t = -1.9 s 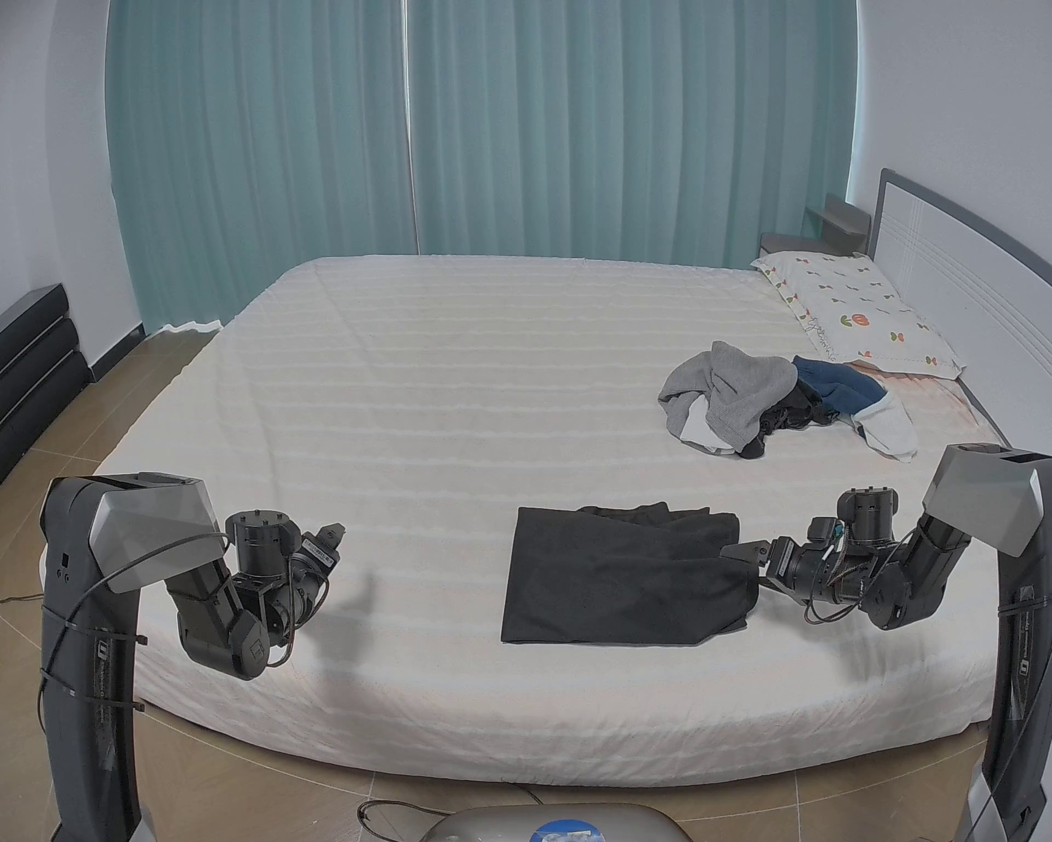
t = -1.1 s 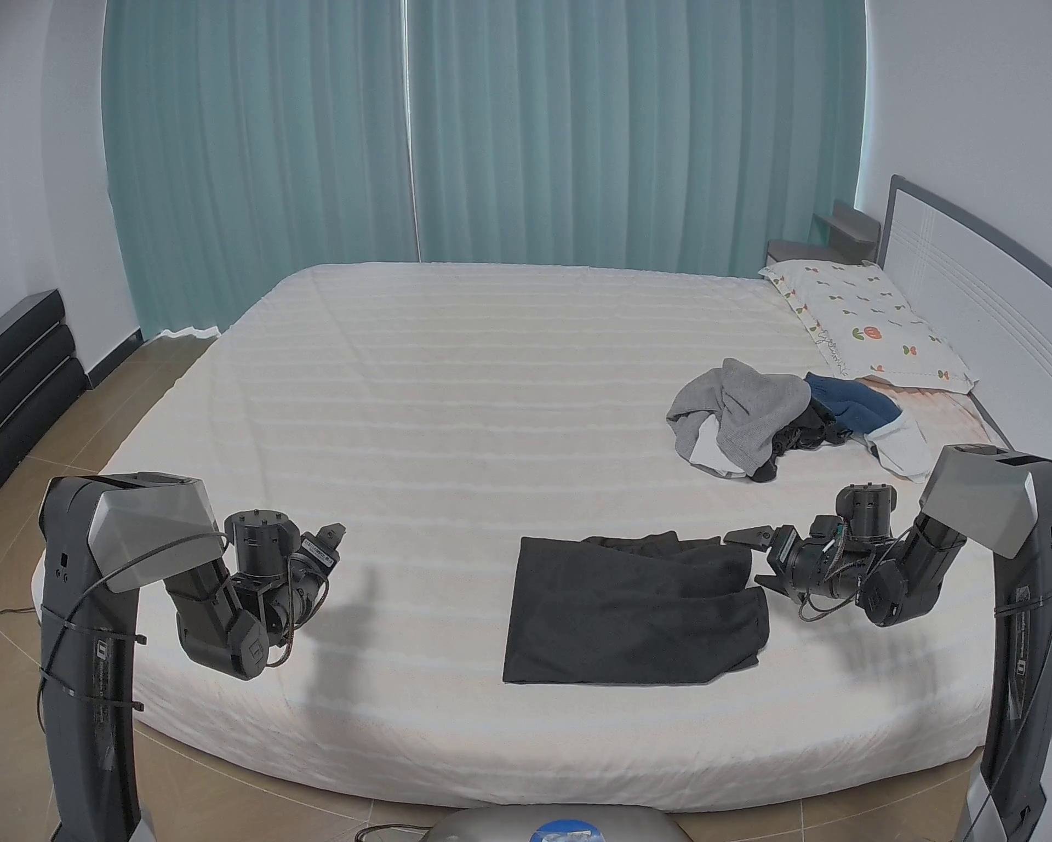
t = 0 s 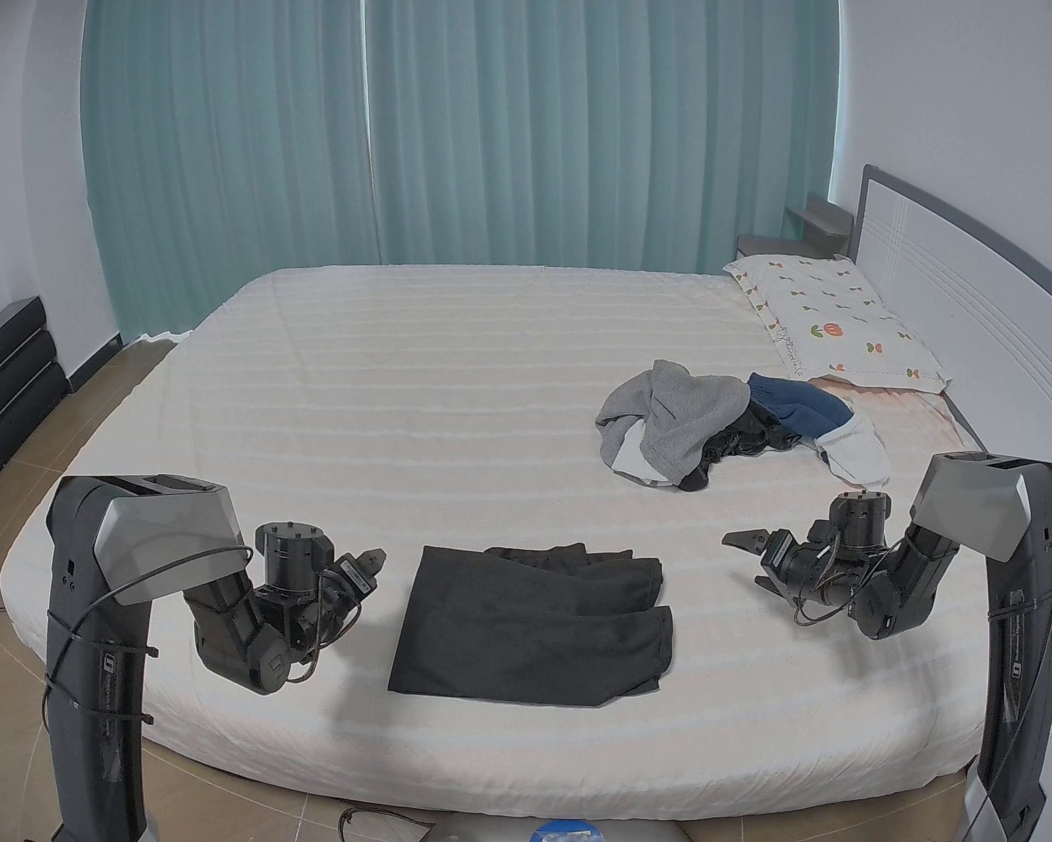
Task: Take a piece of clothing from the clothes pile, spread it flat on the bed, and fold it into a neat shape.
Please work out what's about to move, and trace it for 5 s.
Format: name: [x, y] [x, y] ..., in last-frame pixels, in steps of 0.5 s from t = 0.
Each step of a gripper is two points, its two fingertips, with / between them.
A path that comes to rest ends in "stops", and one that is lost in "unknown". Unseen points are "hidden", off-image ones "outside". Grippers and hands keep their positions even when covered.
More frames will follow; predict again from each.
robot's left gripper: [332, 597]/[380, 555] [381, 561]/[433, 524] [409, 566]/[461, 531] [413, 546]/[416, 544] [409, 548]/[412, 546] [409, 549]/[412, 547] [406, 546]/[409, 544] [406, 544]/[408, 541] [383, 563]/[431, 521] stops
robot's right gripper: [727, 532]/[757, 571] [694, 544]/[729, 581] [669, 537]/[707, 572] [659, 538]/[701, 569] [631, 534]/[677, 559] [613, 545]/[655, 565] [661, 537]/[664, 539] [658, 531]/[660, 533] [640, 545]/[687, 571] [618, 579]/[671, 599] [623, 619]/[680, 633]

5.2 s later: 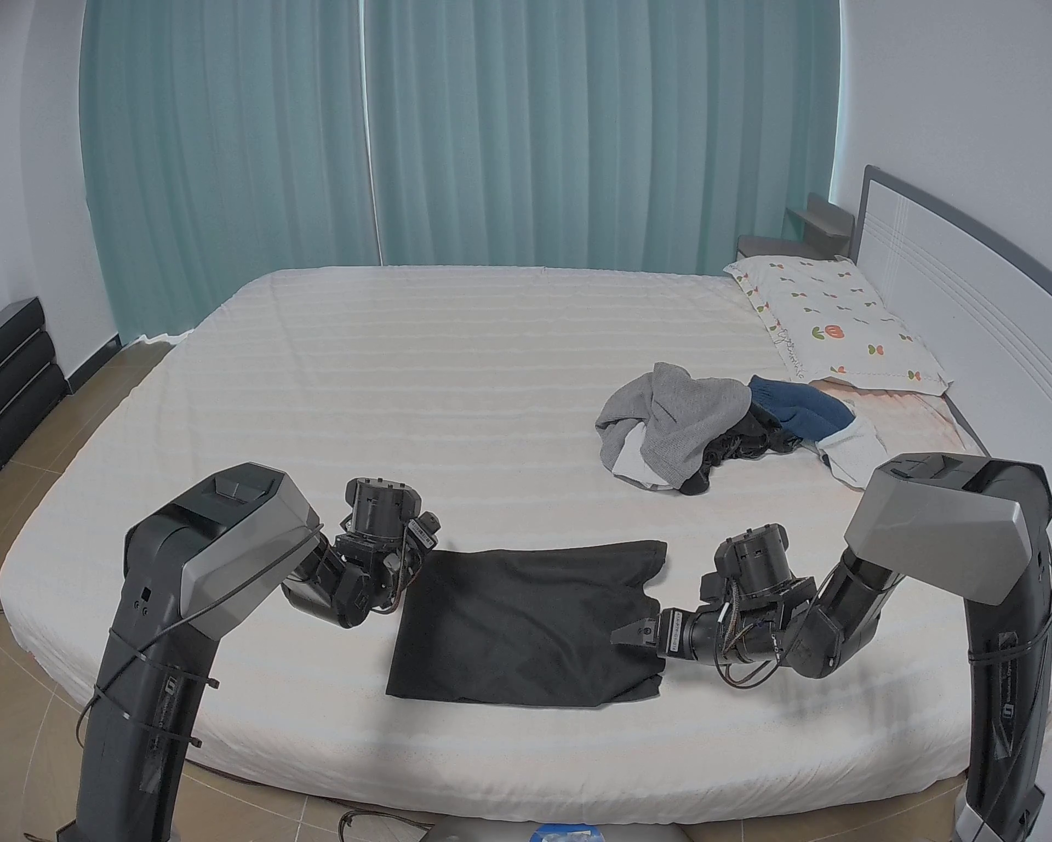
robot's left gripper: [383, 563]/[432, 521] [383, 563]/[432, 521] [383, 563]/[432, 521] [383, 563]/[432, 521] [395, 565]/[444, 524] [406, 561]/[448, 525] [422, 550]/[425, 548] [414, 550]/[417, 548] stops
robot's right gripper: [617, 627]/[674, 640] [655, 651]/[658, 651] [674, 663]/[678, 663] [638, 617]/[697, 623] [624, 531]/[677, 558] [622, 535]/[674, 561] [651, 537]/[654, 539] [664, 524]/[667, 526] [645, 521]/[686, 549] [653, 611]/[709, 628] [631, 655]/[692, 660]

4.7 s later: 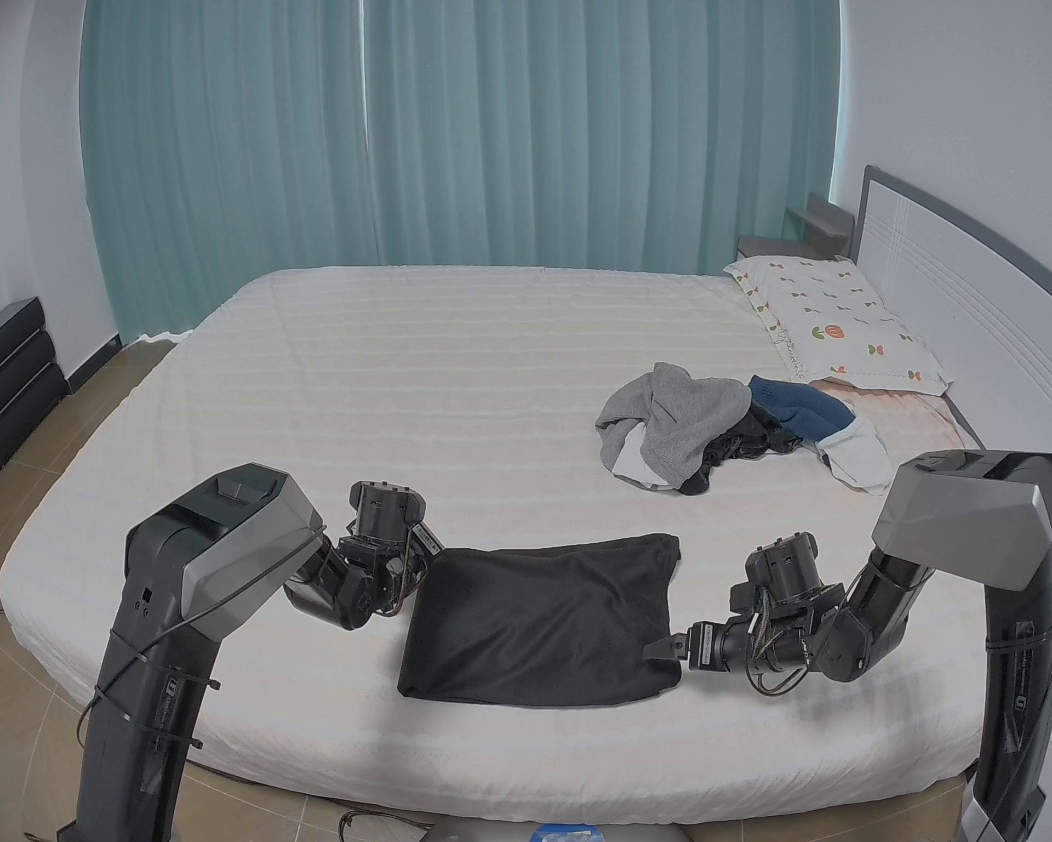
robot's left gripper: [414, 550]/[416, 548] [413, 551]/[416, 549] [413, 552]/[416, 549] [413, 551]/[416, 549] [412, 553]/[415, 550] [410, 559]/[413, 557] [412, 571]/[415, 569] [412, 570]/[415, 568] [400, 574]/[446, 545] [404, 587]/[459, 557] [428, 579]/[431, 577]
robot's right gripper: [648, 641]/[707, 650] [626, 658]/[687, 662] [665, 673]/[668, 673] [676, 683]/[679, 683] [682, 689]/[685, 688] [655, 682]/[718, 677] [669, 592]/[718, 623] [716, 553]/[744, 599] [720, 560]/[746, 605] stops

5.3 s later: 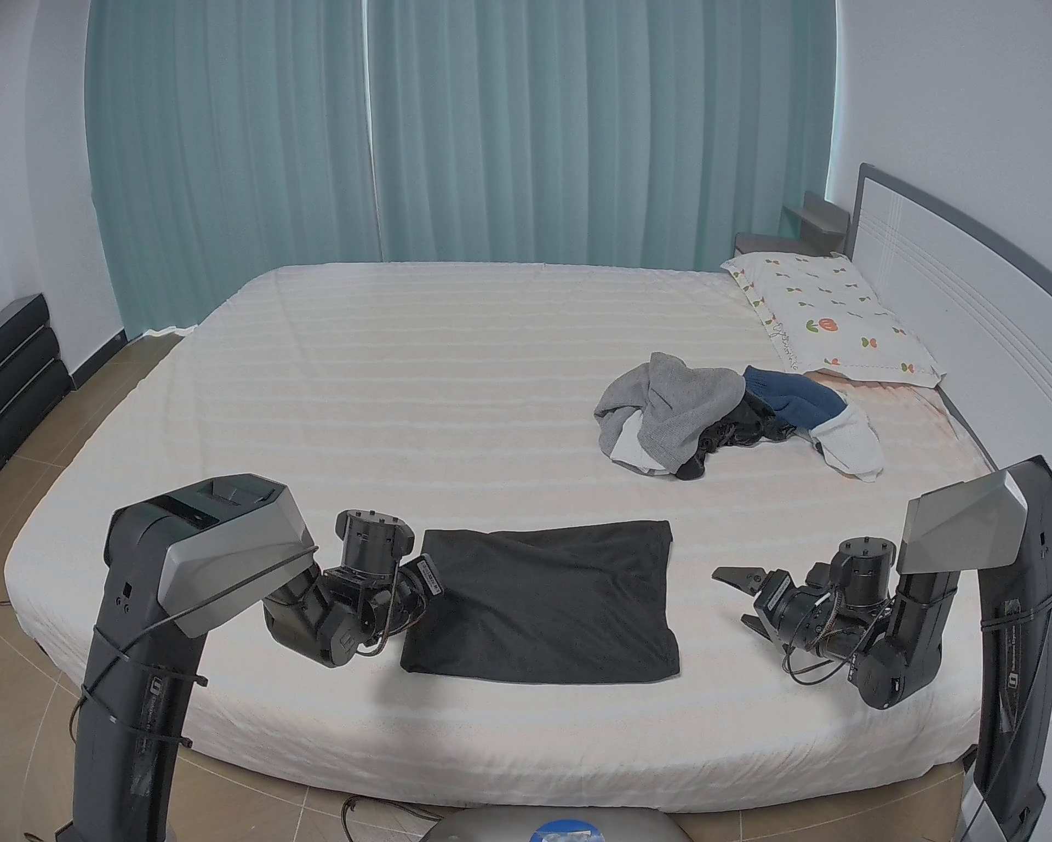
black folded garment: [542, 604] [541, 604] [543, 604] [542, 607] [541, 612] [540, 617] [538, 623] [536, 628] stops
robot's left gripper: [420, 580]/[424, 578] [421, 573]/[425, 571] [416, 584]/[420, 582] [409, 585]/[413, 583] [407, 596]/[410, 594] [404, 601]/[408, 600] [403, 612]/[407, 610] [398, 618]/[402, 617] [384, 595]/[444, 564] [407, 578]/[438, 560] [400, 562]/[403, 560]

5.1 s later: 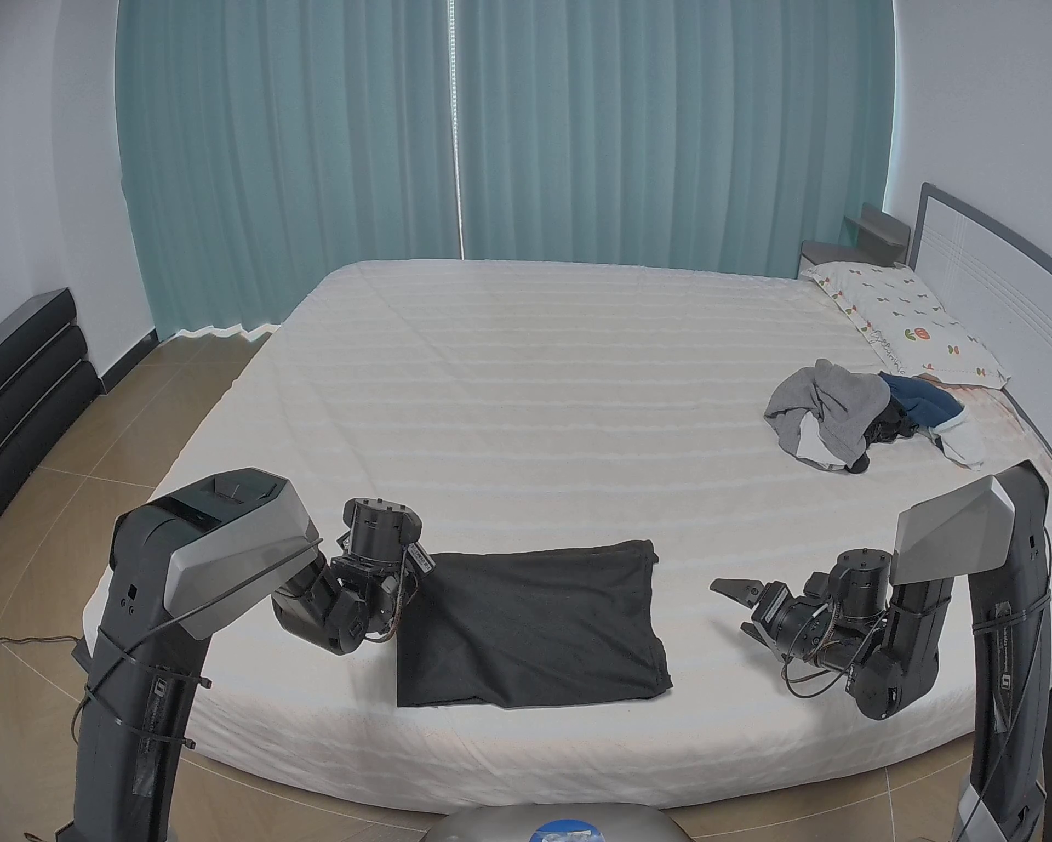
robot's left gripper: [397, 562]/[400, 559] [384, 575]/[411, 556] [359, 565]/[412, 522] [295, 537]/[358, 498] [201, 514]/[270, 472] [70, 497]/[138, 453] outside/[11, 484] outside outside outside/[26, 661] [12, 674]/[76, 700]
robot's right gripper: [717, 577]/[745, 618] [716, 577]/[745, 617] [727, 561]/[757, 601] [811, 525]/[846, 559] [907, 555]/[938, 567] [956, 704]/[985, 669] [1009, 723]/[1043, 665] [1025, 680]/outside [1005, 684]/outside [993, 695]/outside [987, 700]/[1041, 659]

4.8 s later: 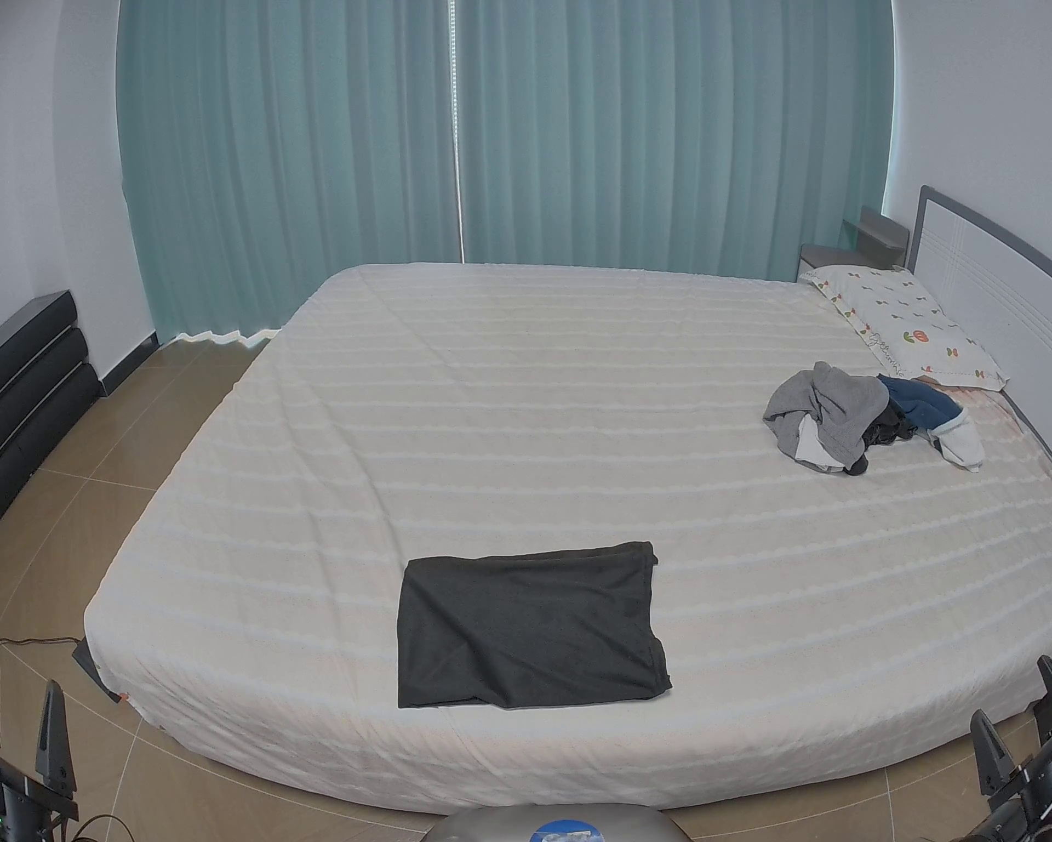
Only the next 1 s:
robot's left gripper: outside/[56, 684] [52, 701]/[126, 743] [52, 701]/[126, 743]
robot's right gripper: [985, 702]/[1045, 653] [984, 703]/[1042, 657] [979, 715]/[1037, 675]

